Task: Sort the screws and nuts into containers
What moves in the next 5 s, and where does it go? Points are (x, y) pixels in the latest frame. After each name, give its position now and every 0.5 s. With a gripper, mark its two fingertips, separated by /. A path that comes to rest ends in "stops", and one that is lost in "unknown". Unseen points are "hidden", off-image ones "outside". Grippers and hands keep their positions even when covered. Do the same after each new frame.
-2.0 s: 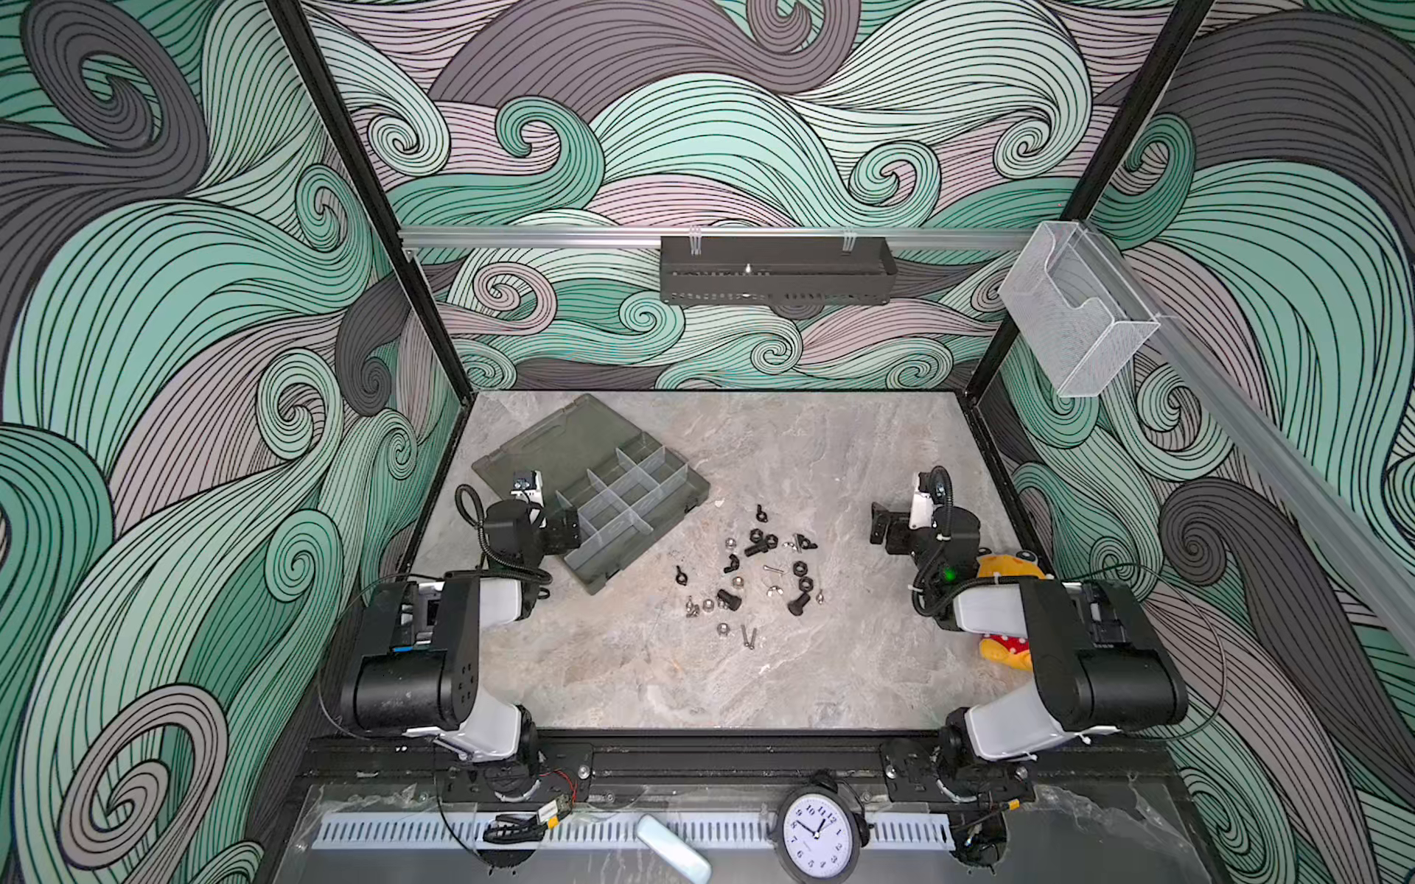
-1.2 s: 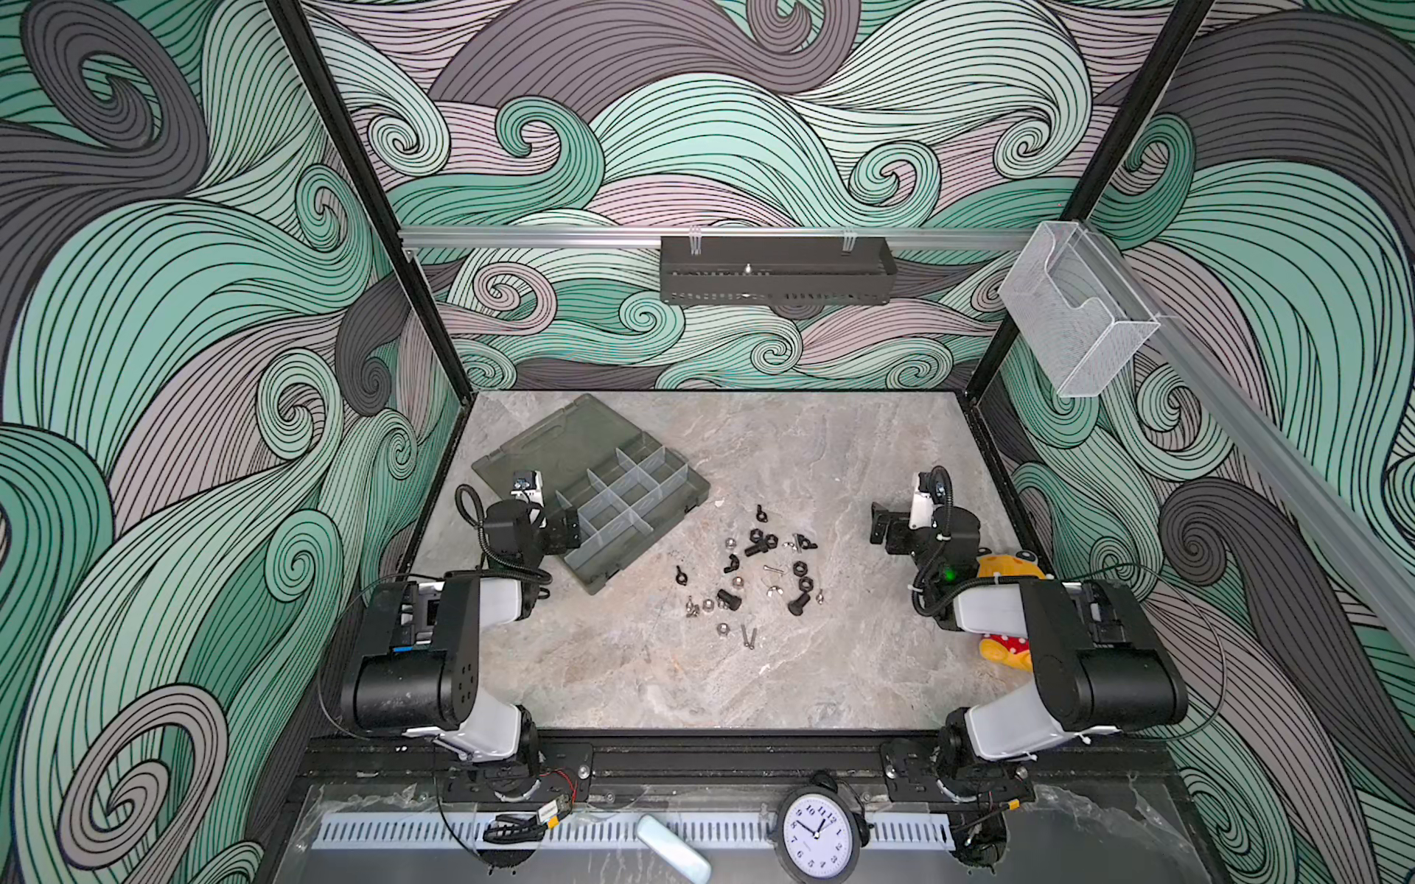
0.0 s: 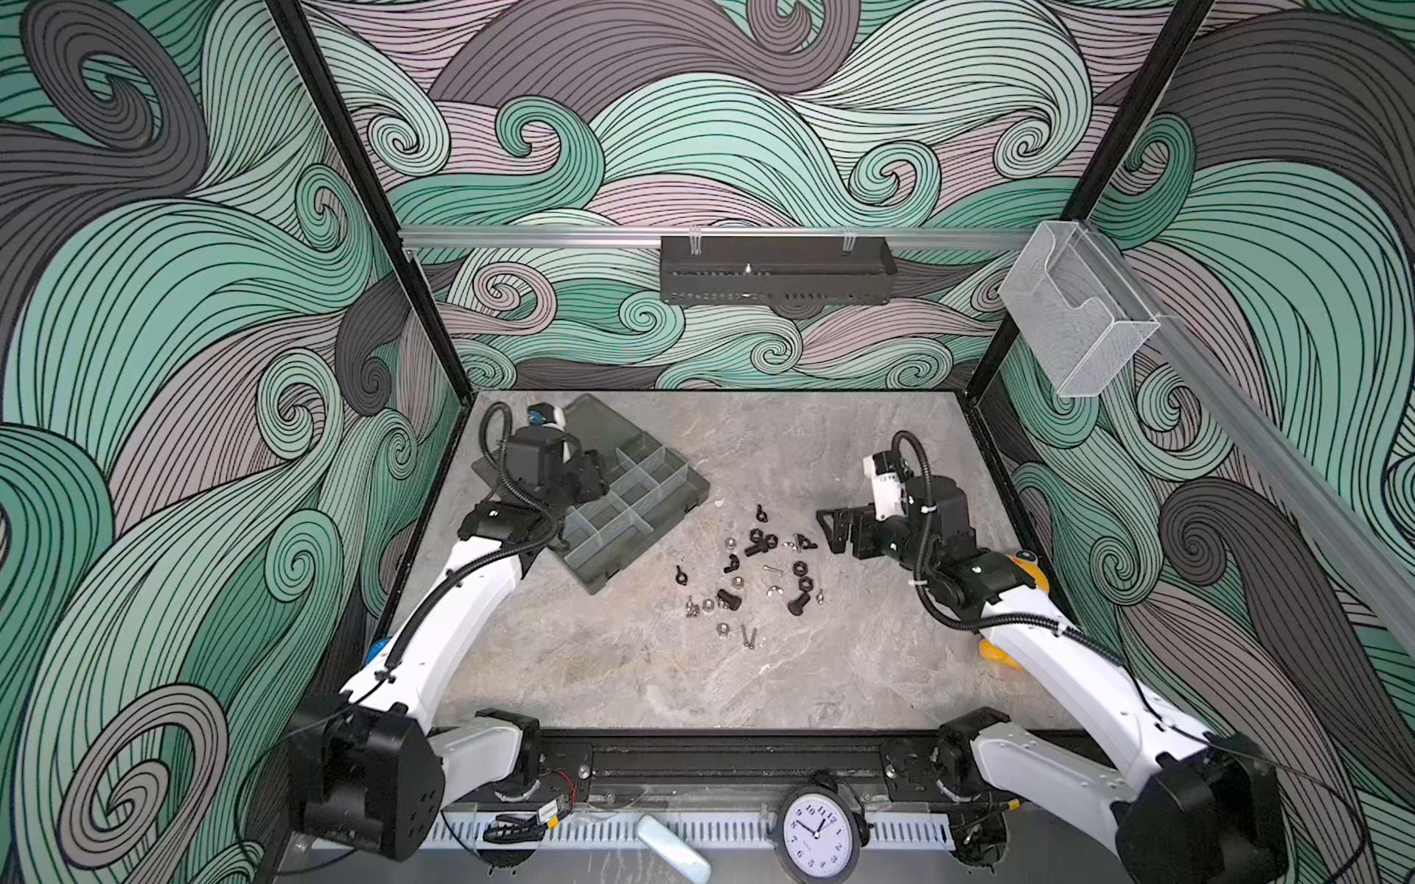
robot's left gripper: (565, 468)/(602, 460) (678, 584)/(697, 584) (674, 588)/(690, 588) (677, 588)/(688, 588) (679, 584)/(685, 584) (678, 575)/(679, 575) (597, 530)/(597, 530) (570, 543)/(570, 543) (564, 545)/(566, 545) (561, 539)/(574, 536) (691, 533)/(706, 534)
robot's right gripper: (818, 513)/(867, 507) (770, 594)/(811, 570) (761, 624)/(799, 593) (758, 625)/(797, 594) (759, 625)/(797, 594) (751, 619)/(789, 587) (704, 613)/(738, 574) (667, 632)/(700, 585) (678, 628)/(713, 581) (724, 602)/(763, 568) (784, 584)/(829, 577)

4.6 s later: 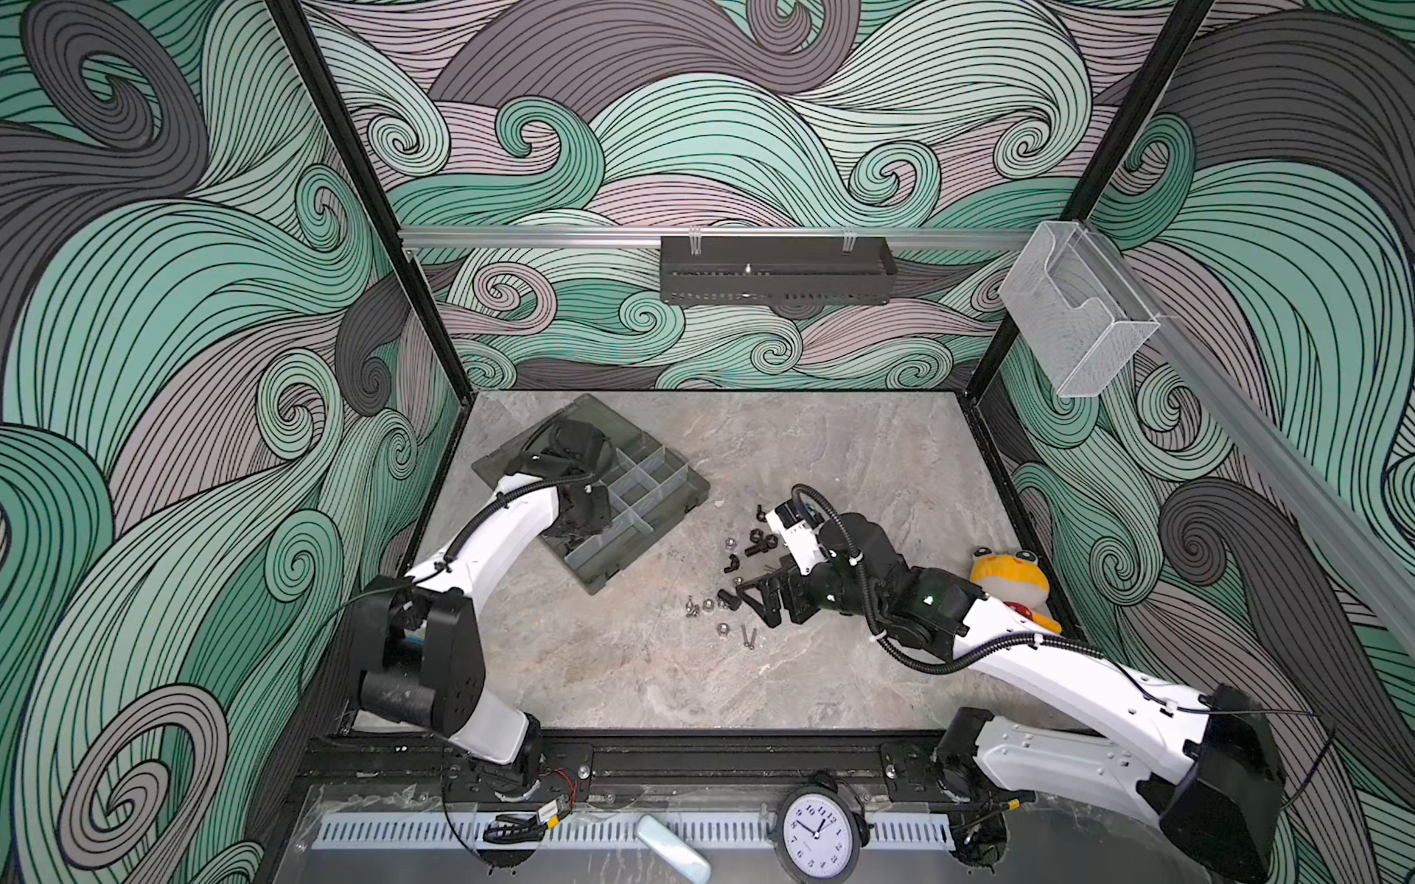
black wing nut: (761, 513) (761, 513) (761, 513) (761, 513) (761, 513) (759, 512) (756, 511) (721, 504) (573, 513) (569, 527) hidden
robot's left gripper: (579, 529)/(593, 526) (711, 530)/(725, 532) (755, 510)/(769, 511) (755, 512)/(769, 512) (757, 506)/(767, 506) (754, 509)/(761, 509) (755, 505)/(756, 505) (721, 498)/(721, 498) (575, 508)/(576, 507) (565, 528)/(565, 528) (559, 530)/(571, 527)
robot's right gripper: (737, 591)/(778, 564) (797, 580)/(843, 578) (805, 580)/(849, 581) (805, 580)/(849, 580) (806, 578)/(848, 580) (807, 577)/(849, 579) (806, 578)/(848, 580) (779, 570)/(819, 567) (691, 568)/(728, 548) stops

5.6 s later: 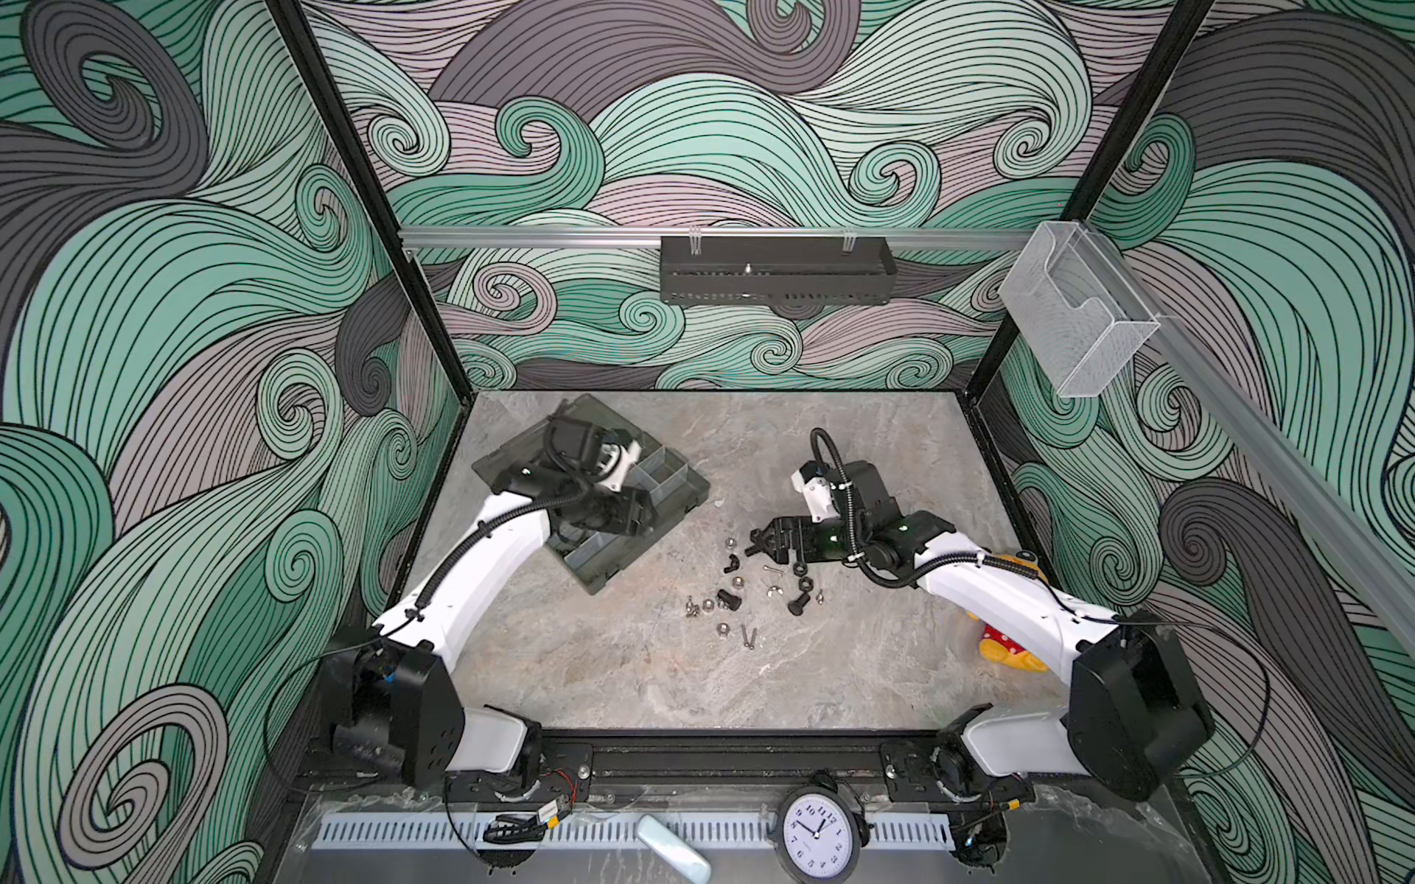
black wing nut: hidden hidden (805, 541) (805, 541) (805, 541) (805, 541) (805, 541) (805, 540) (796, 531) (781, 517) (749, 507)
robot's left gripper: (621, 514)/(653, 517) (687, 547)/(724, 572) (740, 510)/(764, 529) (808, 530)/(807, 560) (824, 532)/(823, 546) (814, 533)/(813, 547) (808, 535)/(807, 549) (807, 535)/(806, 546) (807, 540)/(807, 546) (810, 534)/(810, 537) (756, 503)/(757, 506)
robot's right gripper: (755, 543)/(798, 540) (795, 550)/(836, 552) (815, 569)/(862, 570) (823, 581)/(866, 586) (822, 583)/(863, 589) (822, 587)/(864, 593) (822, 589)/(864, 596) (822, 587)/(863, 594) (822, 587)/(863, 594) (823, 589)/(864, 596) (808, 581)/(847, 588)

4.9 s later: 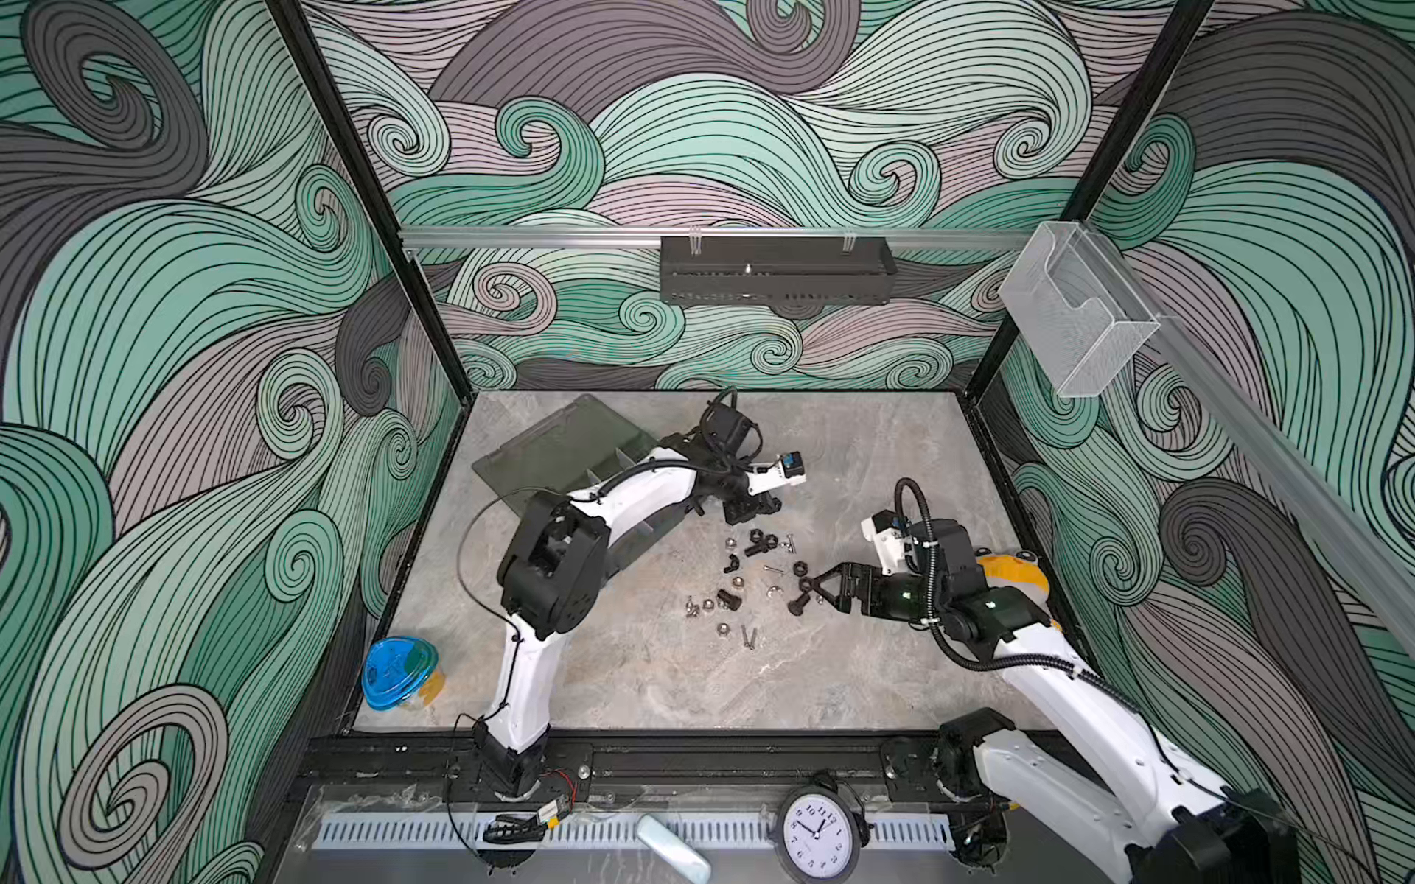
robot's left gripper: (773, 507)/(774, 510) (650, 508)/(652, 511) (574, 518)/(577, 519) (570, 523)/(573, 524) (574, 542)/(577, 542) (566, 519)/(586, 524) (688, 555)/(699, 571) (726, 546)/(736, 557) (727, 558)/(737, 566) stops
robot's right gripper: (813, 584)/(853, 591) (750, 564)/(788, 558) (740, 566)/(777, 559) (742, 569)/(780, 563) (743, 572)/(781, 566) (748, 577)/(787, 572) (772, 585)/(812, 583) (785, 592)/(826, 590) stops

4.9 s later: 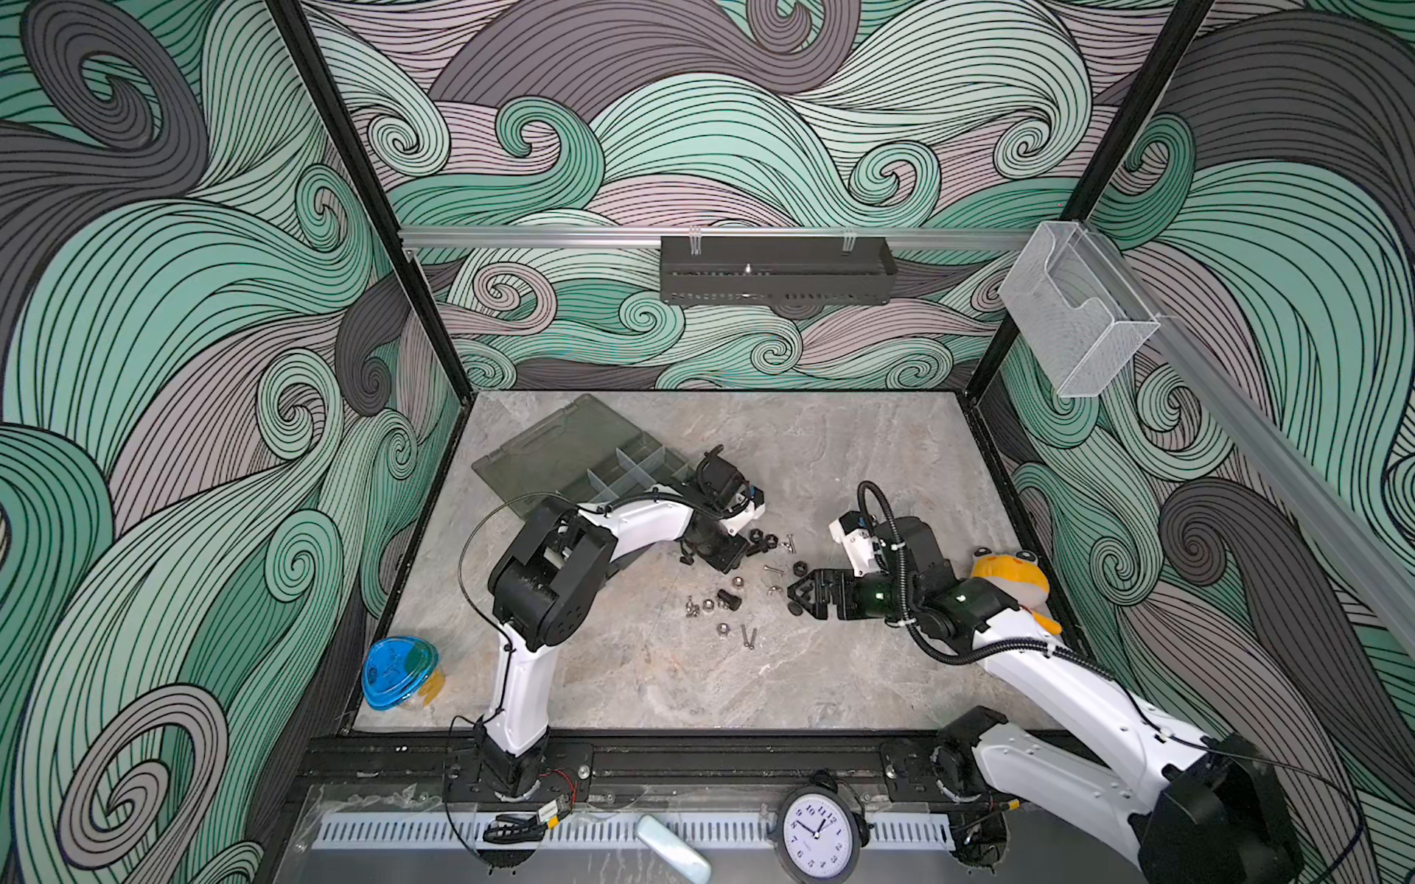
robot's left gripper: (735, 562)/(737, 563) (646, 521)/(649, 523) (572, 531)/(575, 532) (563, 534)/(572, 536) (621, 516)/(633, 523) (708, 578)/(709, 601) (728, 587)/(724, 604) (728, 581)/(724, 598) (730, 585)/(726, 602) (734, 591)/(727, 610) (734, 598)/(732, 605)
robot's right gripper: (789, 592)/(830, 591) (764, 589)/(804, 585) (730, 593)/(769, 581) (730, 592)/(770, 581) (739, 592)/(779, 583) (795, 597)/(836, 602) (797, 612)/(836, 614) stops

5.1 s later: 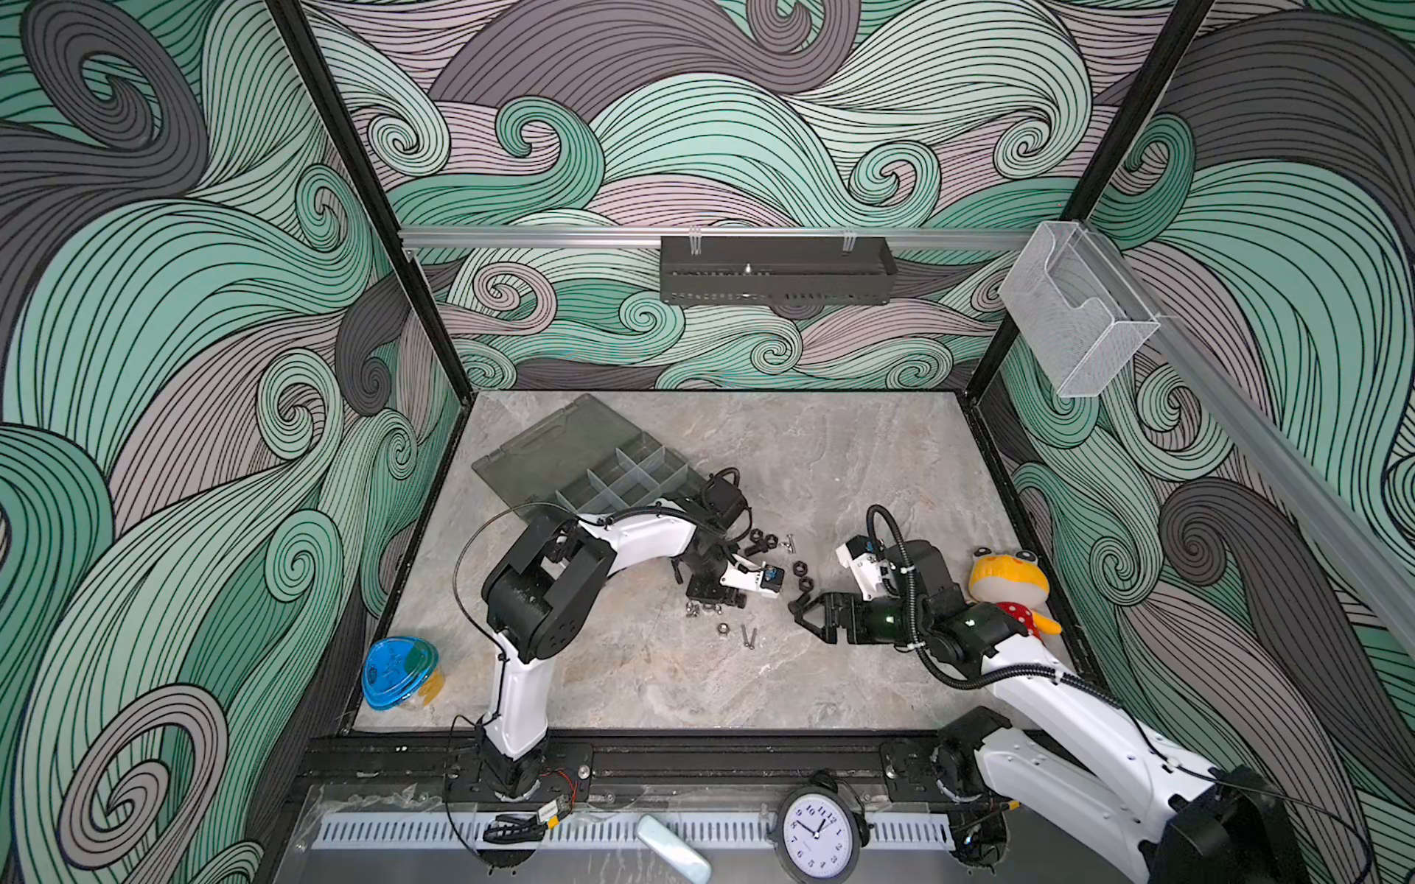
black hex bolt: (732, 597) (716, 541) hidden hidden hidden hidden hidden hidden hidden hidden hidden
black hex bolt: (754, 550) (754, 550) (754, 550) (754, 550) (754, 550) (754, 550) (754, 550) (754, 550) (754, 550) (745, 547) (719, 539)
robot's left gripper: (735, 597)/(733, 603) (715, 537)/(716, 543) (631, 504)/(634, 509) (611, 526)/(614, 530) (612, 542)/(618, 549) (615, 537)/(623, 546) (683, 513)/(692, 527) (749, 536)/(755, 551) (752, 544)/(757, 558) (753, 549)/(756, 557) (735, 534)/(737, 540)
robot's right gripper: (796, 617)/(834, 618) (774, 592)/(810, 590) (725, 581)/(760, 571) (720, 585)/(757, 575) (721, 584)/(758, 574) (729, 593)/(767, 583) (747, 597)/(785, 590) (791, 590)/(829, 592) stops

